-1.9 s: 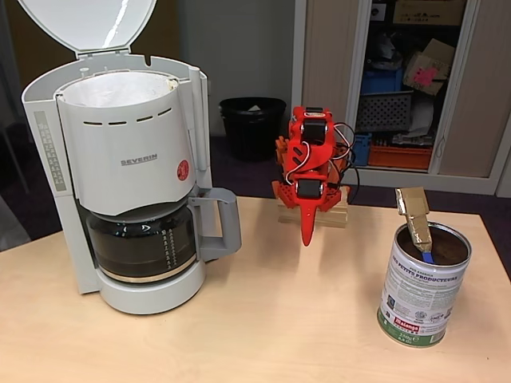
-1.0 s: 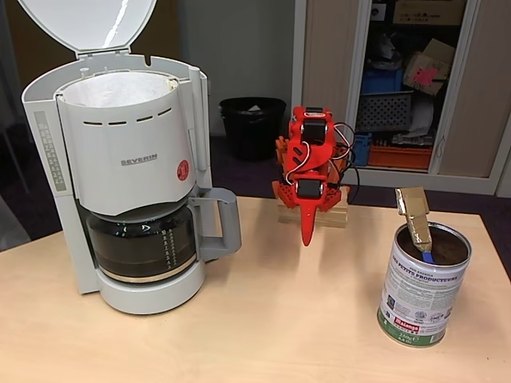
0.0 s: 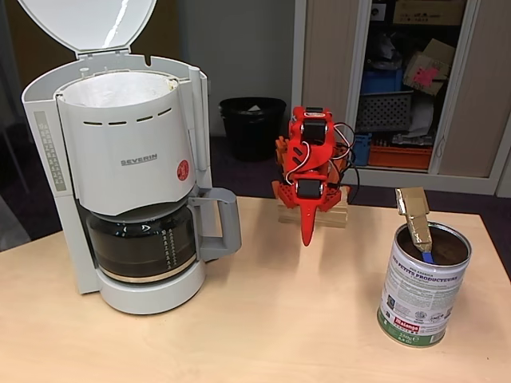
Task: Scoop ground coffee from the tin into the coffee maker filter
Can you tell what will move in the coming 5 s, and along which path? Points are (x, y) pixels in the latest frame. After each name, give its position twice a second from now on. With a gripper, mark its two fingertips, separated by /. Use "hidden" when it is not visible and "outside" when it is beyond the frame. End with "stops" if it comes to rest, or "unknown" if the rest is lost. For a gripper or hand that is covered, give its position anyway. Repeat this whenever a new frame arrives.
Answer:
gripper: (307, 244)/(307, 244) (307, 244)/(307, 244) (309, 246)/(309, 246) (339, 243)/(339, 243) (345, 235)/(346, 231) (346, 208)/(347, 204) (375, 218)/(381, 215) (394, 222)/(401, 219) (396, 213)/(405, 210) (406, 203)/(415, 198) (418, 209)/(425, 205)

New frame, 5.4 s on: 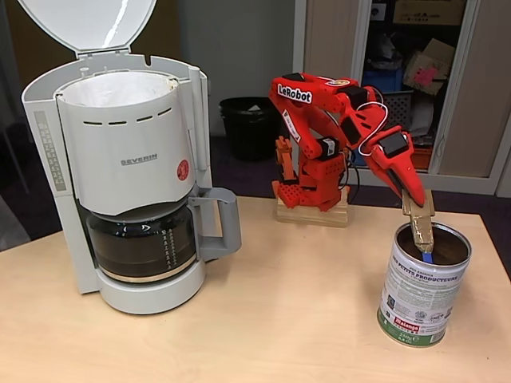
gripper: (419, 209)/(420, 208) (403, 214)/(404, 213) (402, 216)/(407, 213) (408, 217)/(416, 212) (394, 223)/(400, 219) (363, 204)/(364, 204) (435, 158)/(435, 158) (460, 202)/(460, 202) (439, 223)/(439, 223) (430, 219)/(430, 219) (454, 204)/(459, 205)

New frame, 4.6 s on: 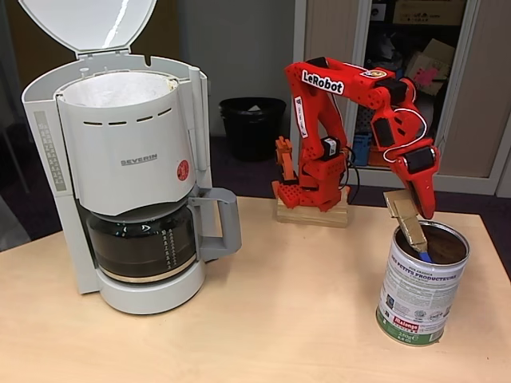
blue scoop with taped cardboard handle: (414, 234) (414, 234) (414, 234) (414, 234) (414, 234) (414, 234) (412, 231) (411, 225) (410, 224) (410, 227) (415, 229)
gripper: (429, 218)/(429, 218) (464, 189)/(474, 189) (415, 180)/(431, 176) (408, 197)/(423, 194) (406, 216)/(419, 213) (404, 227)/(414, 224) (407, 226)/(408, 226) (414, 210)/(415, 210) (402, 212)/(404, 212) (397, 225)/(399, 225) (411, 228)/(413, 228)

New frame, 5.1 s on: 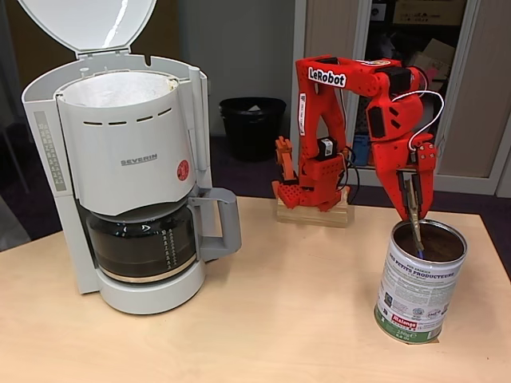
blue scoop with taped cardboard handle: (416, 229) (433, 227) (445, 223) (447, 216) (444, 206) (434, 199) (427, 178) (407, 131) (346, 93) (273, 54) (215, 52)
gripper: (414, 227)/(415, 227) (432, 217)/(434, 217) (442, 210)/(444, 210) (461, 212)/(462, 211) (450, 196)/(451, 195) (437, 187)/(438, 186) (431, 172)/(432, 171) (420, 119)/(420, 118) (383, 85)/(383, 84) (298, 46)/(298, 44) (219, 49)/(219, 48)

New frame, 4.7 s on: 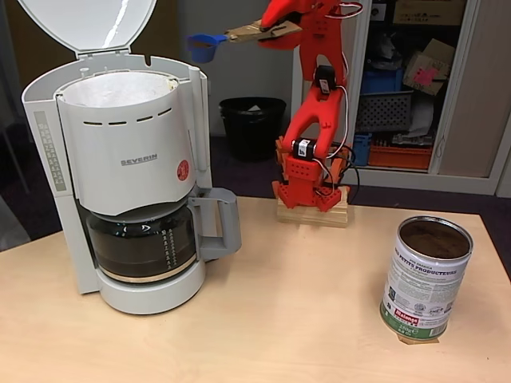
blue scoop with taped cardboard handle: (241, 37) (197, 62) (162, 80) (162, 70) (161, 61) (162, 48) (167, 23) (168, 4) (152, 10) (139, 10) (133, 4)
gripper: (263, 46)/(263, 44) (196, 60)/(195, 58) (175, 82)/(174, 81) (167, 67)/(166, 66) (187, 45)/(186, 44) (178, 63)/(178, 62) (179, 38)/(179, 37) outside outside outside outside

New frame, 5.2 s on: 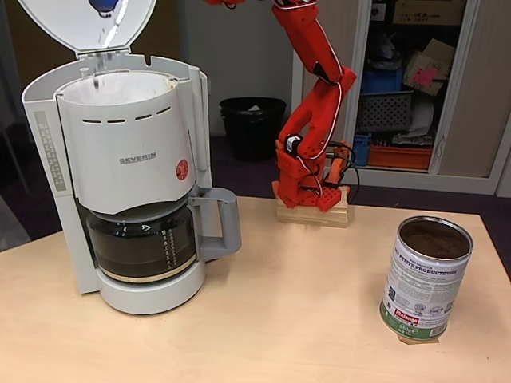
blue scoop with taped cardboard handle: (128, 0) hidden hidden (235, 1) (326, 42) (369, 102) (384, 140) (408, 173) (421, 202) (428, 215) (433, 225)
gripper: outside outside outside outside (353, 41)/(352, 40) (383, 108)/(383, 107) (390, 136)/(391, 135) (412, 163)/(413, 162) (429, 192)/(429, 191) (436, 211)/(436, 211) (440, 208)/(443, 207)

